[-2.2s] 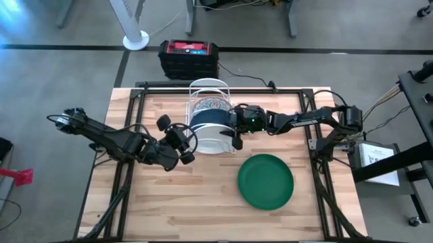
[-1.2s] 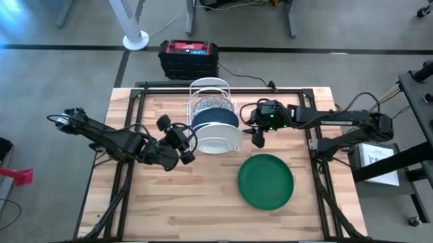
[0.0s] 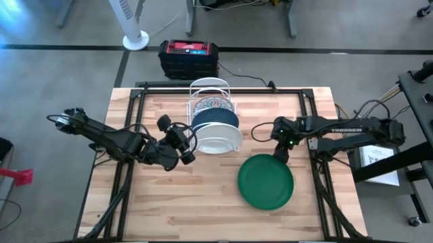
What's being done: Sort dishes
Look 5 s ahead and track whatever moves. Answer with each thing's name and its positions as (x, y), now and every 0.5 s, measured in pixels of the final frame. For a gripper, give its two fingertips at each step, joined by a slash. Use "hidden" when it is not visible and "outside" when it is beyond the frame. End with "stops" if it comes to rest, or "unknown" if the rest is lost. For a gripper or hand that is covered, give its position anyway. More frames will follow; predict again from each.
green plate: (266, 182) (266, 179) (266, 174) (264, 165) (262, 149) (253, 119) (238, 85) (225, 64) (215, 64) (210, 71) (210, 78)
robot's left gripper: (192, 127)/(196, 132) (193, 128)/(196, 133) (193, 128)/(196, 133) (193, 128)/(196, 133) (190, 123)/(193, 128) (185, 115)/(189, 120) (182, 113)/(186, 117) (177, 111)/(182, 115) (167, 107)/(172, 111) stops
robot's right gripper: (273, 156)/(276, 150) (273, 160)/(275, 153) (273, 159)/(274, 157) (274, 152)/(274, 152) (279, 132)/(279, 132) (276, 99)/(276, 99) (266, 67)/(266, 67) (254, 48)/(254, 48) (245, 50)/(245, 50) (236, 59)/(236, 59) (235, 65)/(235, 65)

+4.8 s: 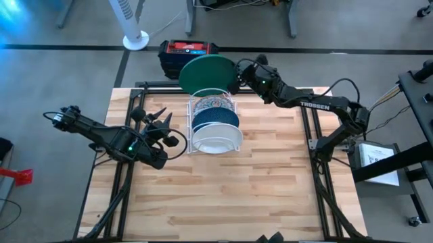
green plate: (209, 76) (212, 82) (211, 92) (213, 95) stops
robot's left gripper: (167, 108)/(171, 112) (167, 108)/(171, 112) (167, 109)/(172, 113) (167, 109)/(172, 113) (168, 110)/(173, 114) (181, 117)/(185, 122) (221, 130)/(222, 137) (230, 135)/(231, 141) (221, 138)/(223, 144) (212, 135)/(214, 141) (207, 130)/(210, 135)
robot's right gripper: (234, 63)/(234, 63) (235, 70)/(235, 70) (230, 80)/(230, 80) (228, 85)/(230, 84) (229, 88)/(233, 82) (242, 94)/(247, 88) (234, 133)/(234, 126) (236, 143)/(237, 137) (241, 138)/(243, 132) (240, 133)/(242, 127) (238, 129)/(239, 123)

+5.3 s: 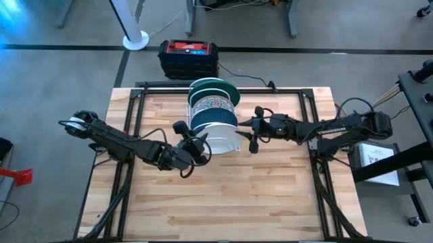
white plate: (218, 139) (217, 139) (216, 139) (215, 139) (214, 139) (213, 140) (215, 136) (219, 131) (227, 127) (249, 132) (268, 151)
robot's left gripper: (205, 127)/(208, 132) (204, 127)/(207, 132) (204, 127)/(207, 132) (205, 128)/(208, 133) (205, 129)/(208, 134) (205, 129)/(208, 134) (204, 127)/(207, 132) (204, 123)/(207, 127) (194, 124)/(198, 129) (186, 119)/(190, 123) (184, 118)/(188, 122)
robot's right gripper: (236, 131)/(237, 125) (233, 133)/(234, 128) (232, 136)/(233, 131) (230, 140)/(232, 131) (224, 141)/(225, 134) (224, 137)/(225, 135) (226, 135)/(227, 133) (227, 130)/(227, 128) (241, 124)/(241, 122) (265, 131)/(265, 130) (283, 150)/(284, 149)

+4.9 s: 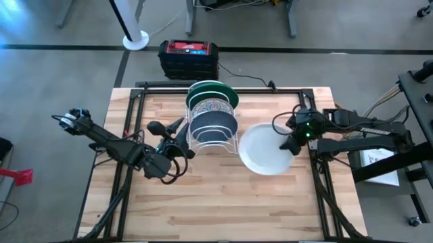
white plate: (266, 148) (276, 162) (276, 164) (273, 165) (270, 166) (266, 166) (266, 165) (267, 167) stops
robot's left gripper: (184, 118)/(188, 122) (184, 118)/(188, 122) (183, 118)/(188, 122) (183, 118)/(188, 122) (183, 118)/(188, 122) (183, 118)/(188, 122) (192, 126)/(196, 130) (216, 158)/(216, 164) (230, 172)/(231, 179) (234, 177)/(237, 185) (239, 175)/(243, 186)
robot's right gripper: (281, 148)/(282, 146) (289, 161)/(290, 160) (289, 164)/(290, 163) (287, 165)/(288, 164) (282, 163)/(282, 163) (280, 165)/(281, 164) (279, 163)/(280, 162) (280, 167)/(281, 166) (280, 168)/(281, 166) (278, 170)/(278, 169) (277, 163)/(277, 161)

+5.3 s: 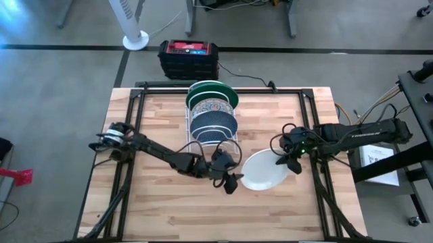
white plate: (266, 169) (265, 168) (267, 169) (266, 169) (266, 171) (265, 175) (265, 180) (265, 181) stops
robot's left gripper: (238, 166)/(243, 176) (244, 164)/(248, 173) (255, 166)/(257, 173) (254, 167)/(255, 170) (255, 171)/(256, 172) (252, 176)/(254, 177) (251, 179)/(252, 180) stops
robot's right gripper: (276, 163)/(276, 161) (275, 162)/(275, 160) (277, 163)/(276, 161) (277, 164)/(277, 162) (277, 166)/(277, 162) (281, 166)/(282, 160) (286, 154)/(287, 149) (285, 162)/(284, 154) (280, 168)/(278, 160) (274, 166)/(273, 165) (276, 168)/(276, 167)

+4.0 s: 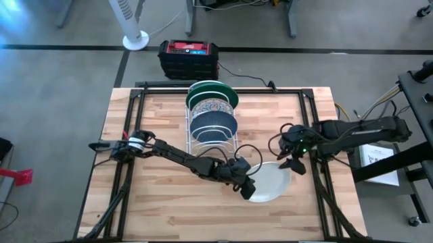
robot's left gripper: (252, 180)/(253, 182) (251, 179)/(253, 182) (249, 178)/(253, 183) (245, 176)/(251, 183) (246, 177)/(252, 184) (235, 173)/(242, 183) (231, 172)/(238, 183) (231, 172)/(236, 184) (227, 161)/(233, 173) (227, 158)/(233, 170) (226, 157)/(233, 169)

